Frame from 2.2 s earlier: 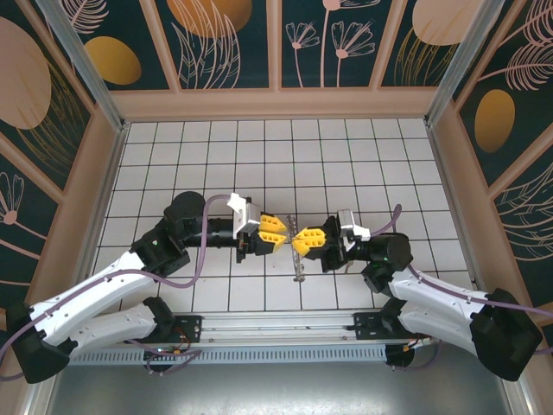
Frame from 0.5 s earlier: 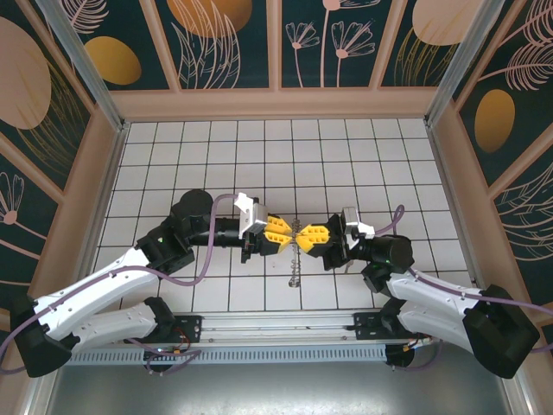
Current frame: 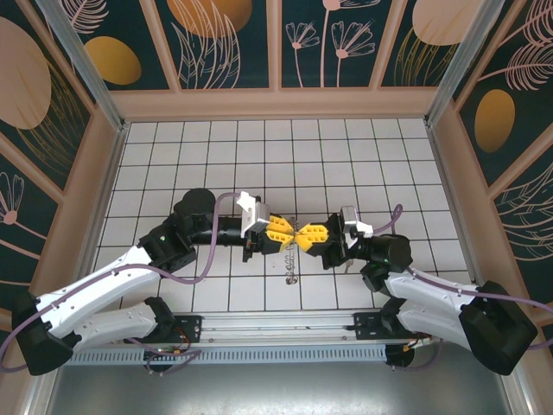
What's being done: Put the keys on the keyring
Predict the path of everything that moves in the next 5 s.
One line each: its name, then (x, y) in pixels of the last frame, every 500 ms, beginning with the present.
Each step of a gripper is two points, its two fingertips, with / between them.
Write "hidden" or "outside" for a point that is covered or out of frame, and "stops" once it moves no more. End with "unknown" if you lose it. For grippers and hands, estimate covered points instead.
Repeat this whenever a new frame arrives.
robot's left gripper: (293, 231)/(294, 238) (295, 230)/(295, 236) (295, 228)/(295, 236) (295, 232)/(295, 232) (290, 228)/(290, 228) (282, 241)/(282, 241) (280, 239)/(280, 239) (280, 238)/(280, 238) (279, 241)/(279, 241) stops
robot's right gripper: (298, 235)/(298, 235) (299, 233)/(299, 233) (299, 233)/(299, 233) (299, 232)/(299, 232) (299, 241)/(301, 219) (322, 213)/(337, 211) (348, 238)/(360, 245) (346, 254)/(355, 259) (346, 255)/(353, 259) (346, 256)/(351, 259) (346, 257)/(348, 259)

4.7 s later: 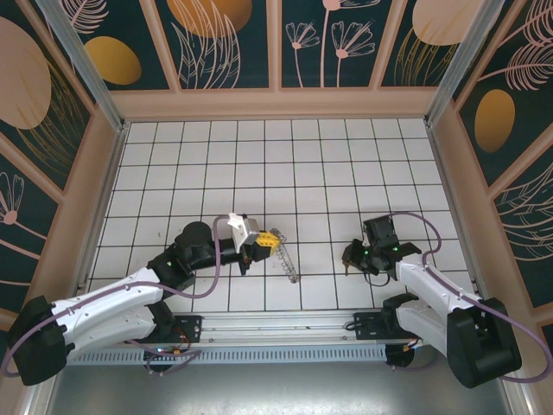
large metal keyring with small rings: (283, 255) (283, 257) (279, 254) (278, 258) (272, 258) (272, 259) (272, 260) stops
key with red tag: (350, 260) (350, 260) (337, 259) (307, 248) (291, 248) (286, 250) (282, 252) stops
robot's left gripper: (279, 242)/(279, 242) (278, 243)/(278, 243) (278, 243)/(278, 243) (274, 245)/(274, 245) (267, 242)/(267, 242) (269, 245)/(269, 245) stops
robot's right gripper: (345, 257)/(349, 259) (347, 258)/(347, 258) (339, 254)/(339, 254) (313, 240)/(313, 240) (293, 242)/(293, 242) (289, 245)/(289, 245) (285, 247)/(285, 247) stops

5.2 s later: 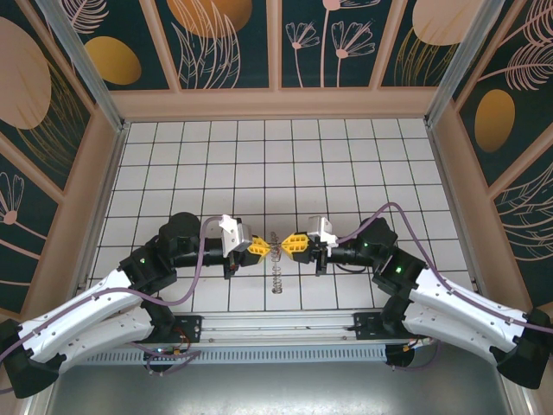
robot's right gripper: (283, 246)/(283, 246) (283, 248)/(283, 247) (283, 248)/(283, 248) (282, 248)/(282, 248) (282, 248)/(282, 248) (280, 250)/(280, 249) (279, 252)/(279, 252) (280, 249)/(280, 249) (277, 253)/(278, 249) (279, 257)/(281, 249) (287, 252)/(290, 242)

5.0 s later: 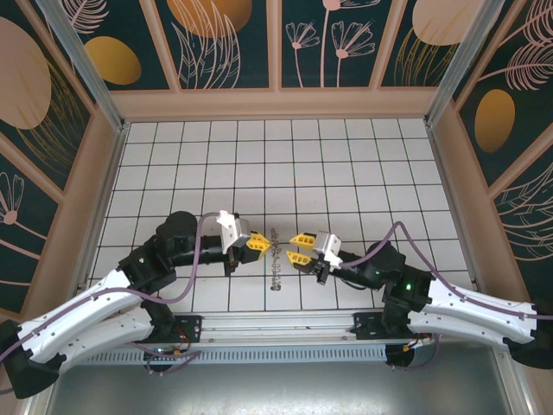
robot's right gripper: (287, 251)/(290, 242) (282, 255)/(284, 245) (279, 254)/(281, 245) (278, 254)/(279, 246) (278, 250)/(278, 250) (278, 238)/(278, 238) (277, 243)/(277, 243) (276, 245)/(277, 243) (275, 250)/(276, 244) (278, 243)/(278, 243) (278, 240)/(278, 240)

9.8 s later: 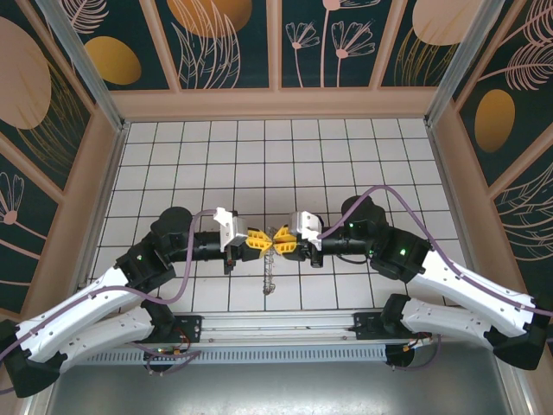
large metal keyring with small rings: (270, 260) (270, 259) (270, 258) (275, 256) (276, 255) (274, 251) (271, 248) (270, 248) (270, 252) (271, 249) (271, 246)
robot's left gripper: (273, 243)/(273, 243) (273, 243)/(273, 243) (273, 243)/(273, 243) (273, 242)/(273, 242) (273, 241)/(273, 241) (268, 228)/(272, 239) (268, 230)/(269, 235) (269, 234)/(270, 239) (269, 238)/(269, 238) (273, 235)/(273, 235) (274, 229)/(276, 237)
robot's right gripper: (273, 247)/(274, 241) (273, 248)/(274, 241) (278, 247)/(278, 240) (276, 246)/(277, 238) (276, 240)/(276, 240) (278, 236)/(278, 236) (275, 234)/(275, 234) (274, 238)/(274, 238) (273, 240)/(274, 235) (275, 238)/(275, 236) (277, 232)/(277, 232)

